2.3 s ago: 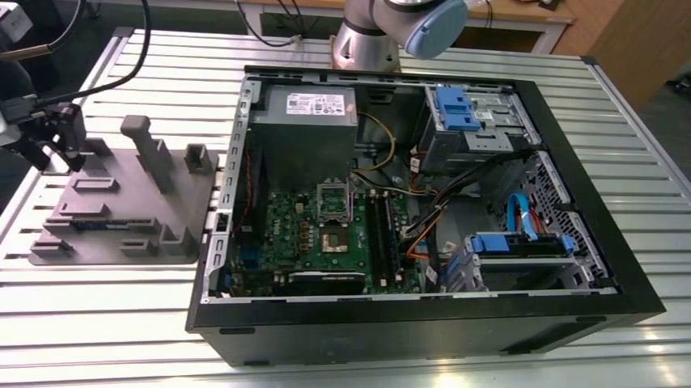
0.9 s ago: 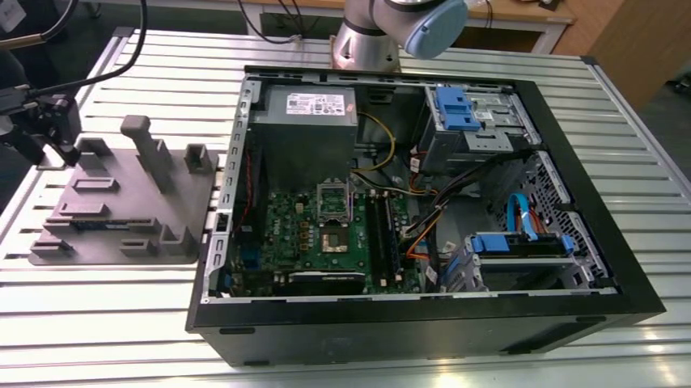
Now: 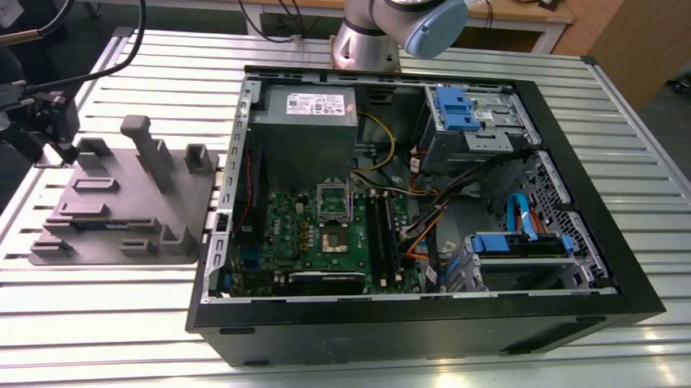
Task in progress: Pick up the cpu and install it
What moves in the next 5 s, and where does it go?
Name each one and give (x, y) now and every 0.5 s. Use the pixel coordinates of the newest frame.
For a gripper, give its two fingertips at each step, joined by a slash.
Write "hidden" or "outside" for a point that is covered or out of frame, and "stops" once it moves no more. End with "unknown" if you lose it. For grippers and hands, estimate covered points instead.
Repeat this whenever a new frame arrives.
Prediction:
silver square CPU: (50, 161) (48, 159) (47, 158) (46, 156) (45, 155) (44, 153) (42, 152) (40, 150) (39, 149) stops
gripper: (77, 156)/(48, 155) (76, 155)/(47, 154) (75, 153)/(46, 153) (74, 152)/(44, 151) (73, 151)/(43, 150) (72, 149)/(42, 149) (71, 148)/(41, 147) (70, 146)/(39, 146) (68, 145)/(38, 144) stops

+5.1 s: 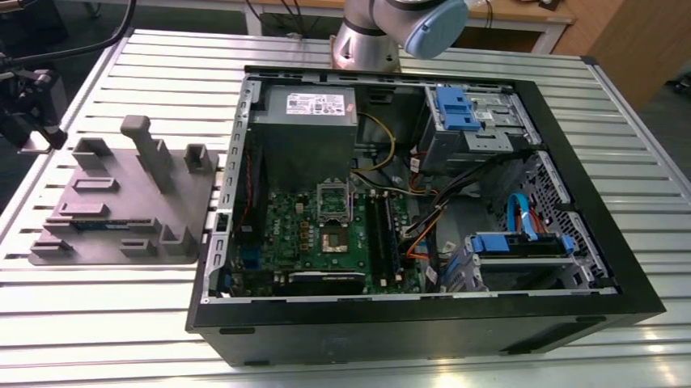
silver square CPU: (36, 145) (34, 144) (33, 142) (32, 141) (31, 139) (29, 138) (28, 137) (26, 135) (24, 133) stops
gripper: (66, 142)/(35, 141) (65, 140)/(34, 139) (63, 139)/(32, 138) (62, 137)/(31, 136) (61, 136)/(30, 135) (60, 134)/(28, 133) (59, 132)/(27, 132) (57, 131)/(26, 130) (56, 129)/(24, 128) stops

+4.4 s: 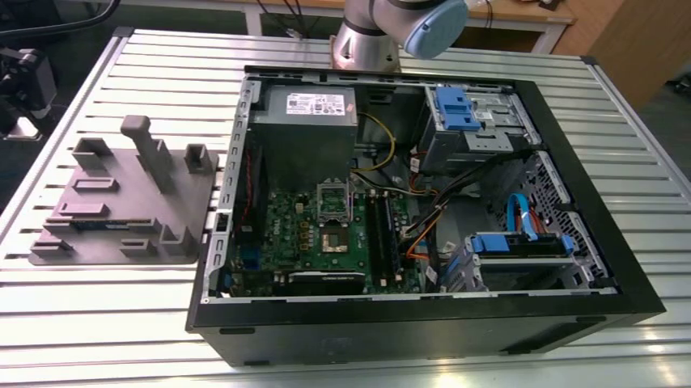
silver square CPU: (23, 131) (21, 129) (19, 127) (17, 126) (16, 125) (14, 122) (13, 120) (12, 120) (10, 116) (8, 113) (5, 110)
gripper: (55, 128)/(23, 127) (54, 126)/(22, 125) (53, 125)/(20, 124) (51, 123)/(19, 122) (50, 121)/(17, 120) (48, 119)/(15, 118) (47, 118)/(14, 117) (47, 118)/(14, 117) (46, 116)/(13, 115) (43, 113)/(10, 112) (40, 108)/(6, 107)

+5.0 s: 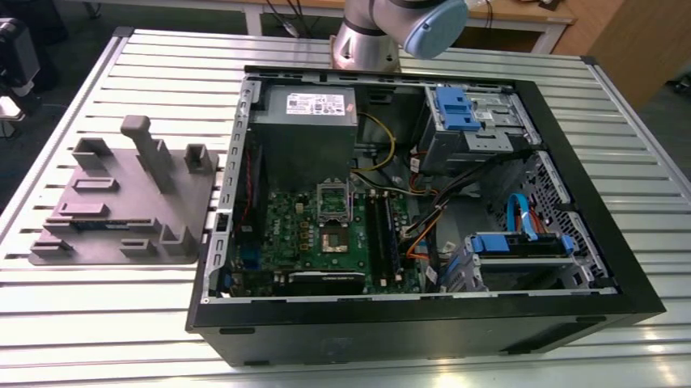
silver square CPU: (5, 110) (4, 109) (3, 108) (2, 107) (0, 104) (0, 102) (0, 101) (0, 100) (0, 98) stops
gripper: (40, 108)/(6, 107) (39, 107)/(5, 106) (38, 107)/(4, 106) (37, 106)/(3, 105) (36, 104)/(2, 103) (35, 102)/outside (33, 100)/outside (32, 98)/outside (25, 90)/outside stops

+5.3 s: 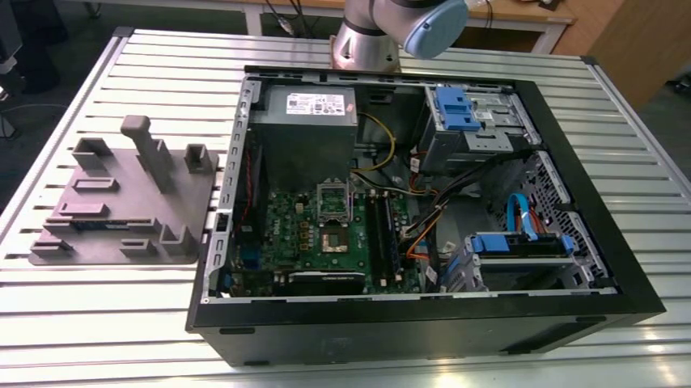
silver square CPU: (0, 94) (0, 94) (0, 93) (0, 92) (0, 92) (2, 92) (14, 92) (22, 92) stops
gripper: (25, 89)/outside (25, 89)/outside (27, 89)/outside (28, 89)/outside (29, 89)/outside (30, 89)/outside (55, 90)/(20, 89) (57, 90)/(22, 89) stops

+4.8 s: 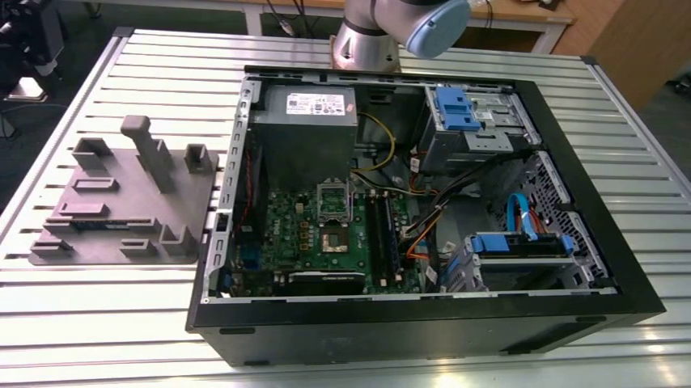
silver square CPU: (26, 92) (27, 92) (29, 92) (32, 92) (33, 92) (34, 92) (37, 92) (39, 92) (41, 92) (46, 92) (52, 92)
gripper: (61, 90)/(25, 89) (62, 90)/(26, 89) (63, 90)/(27, 89) (66, 90)/(31, 89) (67, 90)/(31, 89) (68, 90)/(32, 89) (70, 90)/(34, 89) (73, 91)/(38, 89) (74, 91)/(38, 89) (76, 91)/(41, 90) (87, 91)/(52, 90)

